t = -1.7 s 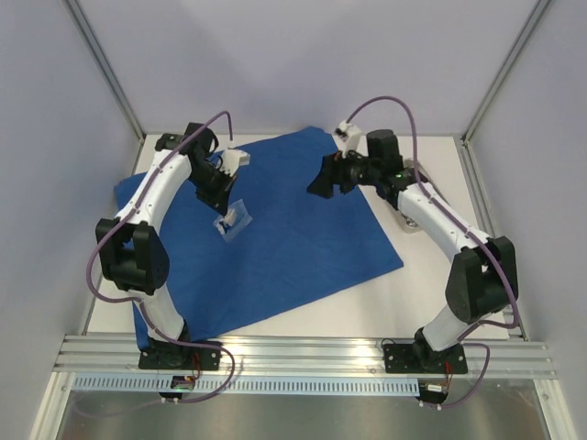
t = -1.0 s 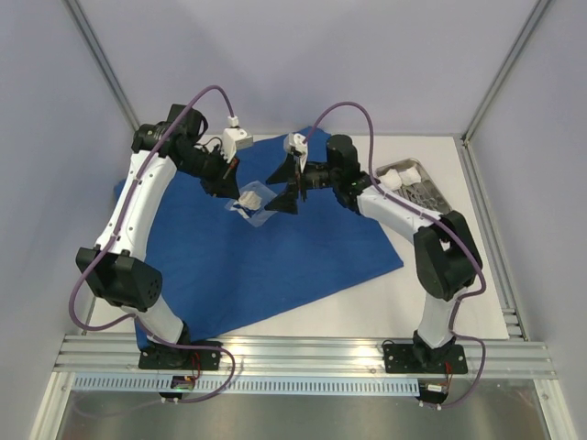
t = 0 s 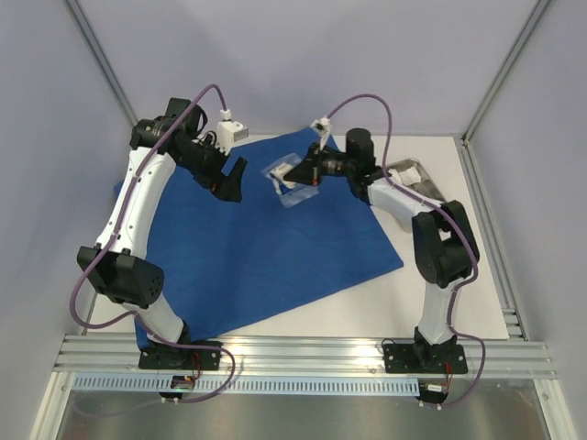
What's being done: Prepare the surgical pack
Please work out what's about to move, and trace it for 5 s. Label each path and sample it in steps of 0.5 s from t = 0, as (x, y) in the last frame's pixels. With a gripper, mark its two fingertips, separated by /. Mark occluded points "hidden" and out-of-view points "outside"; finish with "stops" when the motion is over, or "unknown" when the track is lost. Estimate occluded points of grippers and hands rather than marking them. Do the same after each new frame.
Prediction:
clear plastic packet: (291, 180) (333, 187) (374, 194) (416, 201) (417, 203) (418, 205) (418, 206) (417, 207) (414, 207) (411, 205) (399, 205)
metal instrument tray: (413, 194) (413, 194) (413, 194) (413, 194) (413, 194) (413, 194) (413, 194) (411, 195) (409, 195) (406, 194) (395, 194)
robot's left gripper: (221, 183)/(241, 199) (212, 186)/(235, 200) (210, 186)/(233, 200) (209, 186)/(233, 200) (209, 186)/(233, 200) (211, 186)/(234, 200) (211, 186)/(235, 200) (205, 202)/(229, 215) (203, 202)/(227, 215) (203, 205)/(227, 218) (202, 211)/(226, 223)
robot's right gripper: (286, 175)/(286, 175) (407, 186)/(407, 186) (420, 191)/(420, 191) (419, 197)/(419, 200) (426, 191)/(428, 208) (407, 168)/(419, 175) (385, 206)/(398, 205) (390, 211)/(397, 210) (393, 212)/(395, 211) (392, 212)/(392, 211) (384, 214)/(384, 214)

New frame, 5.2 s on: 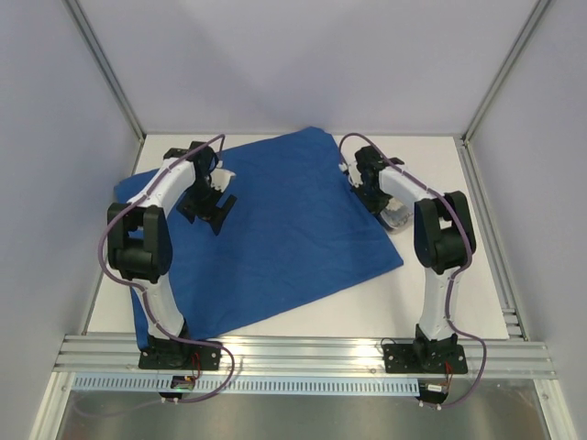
clear plastic packet: (393, 205) (393, 199) (393, 193) (388, 192) (377, 192) (333, 199) (289, 205) hidden hidden hidden (237, 219)
metal instrument tray: (389, 194) (389, 189) (390, 186) (386, 186) (375, 186) (331, 195) (285, 205) (252, 214) (232, 220) stops
robot's left gripper: (194, 222)/(218, 233) (189, 227)/(213, 238) (189, 226)/(213, 237) (188, 226)/(212, 237) (189, 228)/(212, 238) (190, 230)/(213, 240) (180, 227)/(204, 235) (146, 223)/(174, 228) (140, 218)/(168, 223) (141, 212)/(169, 216) (146, 212)/(173, 216)
robot's right gripper: (376, 214)/(376, 214) (378, 205)/(378, 205) (381, 198)/(381, 198) (382, 191)/(382, 191) (361, 194)/(362, 194) (325, 208)/(326, 208) (278, 223)/(278, 223) (237, 238)/(237, 238) (216, 254)/(226, 236) (294, 195)/(319, 187) (384, 252)/(407, 264)

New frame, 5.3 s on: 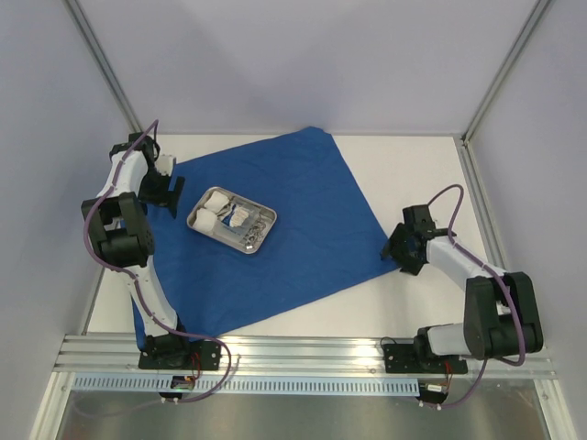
clear plastic packet: (237, 219) (249, 218) (286, 219) (298, 219) (298, 219) (297, 220) (301, 228) stops
metal instrument tray: (232, 220) (244, 219) (281, 220) (293, 221) (292, 221) (292, 222) (295, 230) stops
blue surgical drape: (253, 232) (262, 232) (292, 238) (301, 240) stops
robot's left gripper: (148, 214)/(175, 216) (155, 215)/(181, 217) (160, 217)/(186, 218) (149, 231)/(177, 234) (143, 230)/(171, 232) (145, 229)/(173, 231) (146, 229)/(174, 231) (148, 229)/(175, 230) (149, 229)/(176, 230) (141, 246)/(170, 250) (140, 252)/(169, 257)
robot's right gripper: (382, 258)/(399, 269) (404, 245)/(404, 245) (446, 202)/(450, 207) (389, 176)/(406, 182) (331, 211)/(342, 213) (329, 224)/(332, 225) (335, 235)/(337, 236) (331, 240)/(337, 242) (314, 236)/(330, 229) (299, 361)/(298, 337) (285, 381)/(282, 358)

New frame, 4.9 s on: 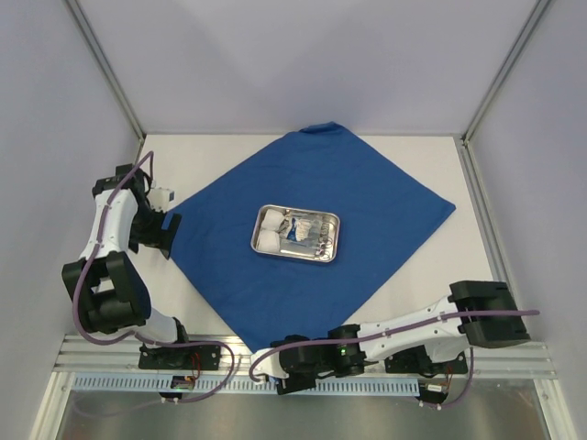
blue surgical drape: (301, 240) (301, 240) (302, 237) (309, 219) (313, 207) (311, 204) (311, 203) (311, 204) (313, 210) (311, 226) (311, 231)
robot's left gripper: (139, 252)/(168, 257) (140, 253)/(170, 258) (140, 253)/(170, 258) (184, 207)/(205, 216) (228, 185)/(247, 195) (250, 182)/(268, 190) (254, 189)/(271, 195) (253, 194)/(269, 199) (249, 186)/(266, 193) (239, 203)/(256, 210) (241, 195)/(258, 201)
robot's right gripper: (291, 379)/(288, 356) (274, 366)/(274, 363) (277, 315)/(277, 315) (301, 210)/(301, 210) (310, 173)/(310, 173) (312, 175)/(325, 175) (310, 180)/(312, 180) (304, 200)/(304, 200) (302, 211)/(303, 211) (296, 227)/(296, 227) (301, 214)/(302, 214)

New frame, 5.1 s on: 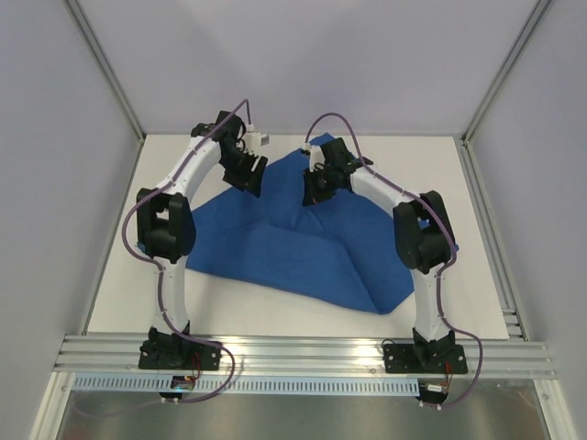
robot's left gripper: (245, 190)/(261, 196) (274, 213)/(284, 218) (269, 220)/(279, 224) (254, 194)/(267, 202) (224, 248)/(236, 256) (230, 248)/(243, 256) (232, 228)/(245, 237) (239, 236)/(250, 243) (237, 234)/(251, 241) (215, 252)/(230, 259) (219, 269)/(234, 274)
robot's right gripper: (304, 205)/(305, 204) (300, 213)/(300, 213) (308, 207)/(308, 207) (341, 196)/(341, 196) (346, 273)/(346, 273) (341, 281)/(341, 281) (347, 255)/(347, 255) (340, 264)/(340, 264) (342, 255)/(342, 255) (350, 257)/(350, 257) (354, 303)/(354, 303)

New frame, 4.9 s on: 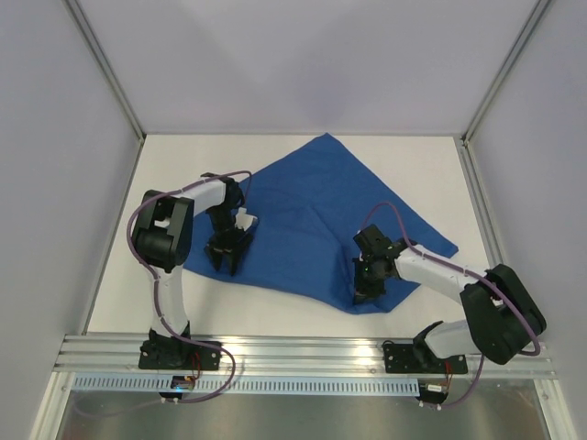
blue surgical drape: (311, 233) (311, 233) (311, 233) (311, 233) (312, 233) (314, 232) (328, 232) (334, 232) stops
robot's left gripper: (219, 269)/(234, 274) (206, 250)/(223, 253) (137, 249)/(163, 239) (139, 252)/(164, 241) (153, 244)/(155, 243) (164, 222)/(164, 222) (239, 208)/(239, 208) (306, 255)/(306, 255) (324, 259)/(324, 259) (329, 267)/(329, 267) (333, 262)/(338, 273)
robot's right gripper: (354, 303)/(354, 303) (368, 262)/(368, 262) (384, 244)/(384, 244) (378, 227)/(379, 227) (362, 232)/(363, 232) (343, 239)/(346, 240) (338, 242)/(341, 243) (338, 251)/(340, 252) (337, 250)/(339, 250) (337, 248)/(340, 249) (341, 235)/(349, 237)

